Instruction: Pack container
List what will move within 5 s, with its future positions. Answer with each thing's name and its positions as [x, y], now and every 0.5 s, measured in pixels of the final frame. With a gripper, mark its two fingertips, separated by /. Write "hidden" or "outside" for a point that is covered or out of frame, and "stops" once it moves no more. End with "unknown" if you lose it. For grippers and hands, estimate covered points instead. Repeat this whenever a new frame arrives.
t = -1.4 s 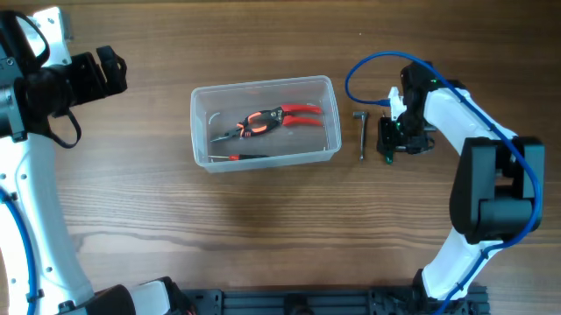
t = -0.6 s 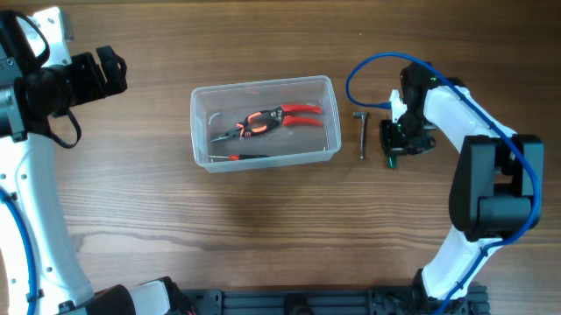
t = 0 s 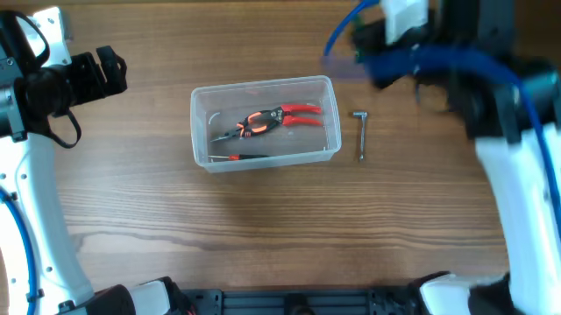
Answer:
green-handled screwdriver: [359, 42] [325, 83] [291, 124] [277, 140] stops
L-shaped metal socket wrench: [361, 135] [361, 135] [361, 135] [361, 135] [361, 135] [361, 135] [361, 135] [364, 135] [370, 136] [375, 97] [295, 52]
robot's right gripper: [337, 42]/[341, 39] [270, 131]/[270, 127] [287, 138]/[288, 135] [294, 127]/[297, 118] [381, 22]/[411, 10] [383, 116]/[401, 119] [363, 122]/[379, 125] [363, 128]/[376, 130] [369, 129]/[370, 129] [378, 104]/[379, 104] [280, 50]/[280, 50]

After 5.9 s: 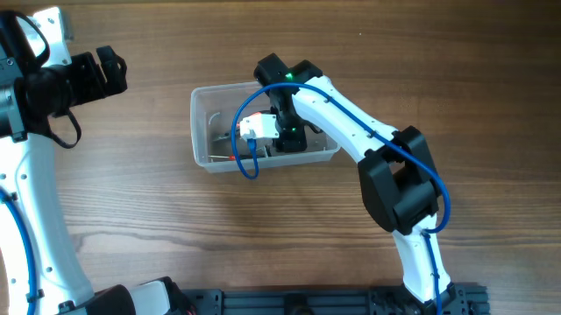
robot's right gripper: [281, 149]/[281, 147] [273, 156]/[282, 119] [313, 40]/outside [469, 102]/outside [478, 140]/outside [510, 117]/outside [462, 183]/[552, 154] [388, 199]/[438, 180] [375, 203]/[417, 185] stops

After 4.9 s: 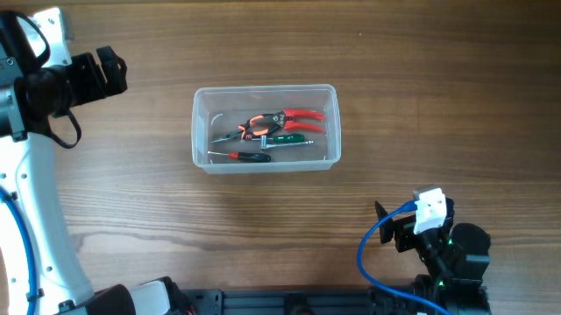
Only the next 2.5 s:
robot's left gripper: [72, 77]/[123, 65] [81, 79]/[133, 70] [113, 164]/[170, 166] [132, 166]/[184, 169] [150, 170]/[198, 176] [150, 170]/[198, 176]

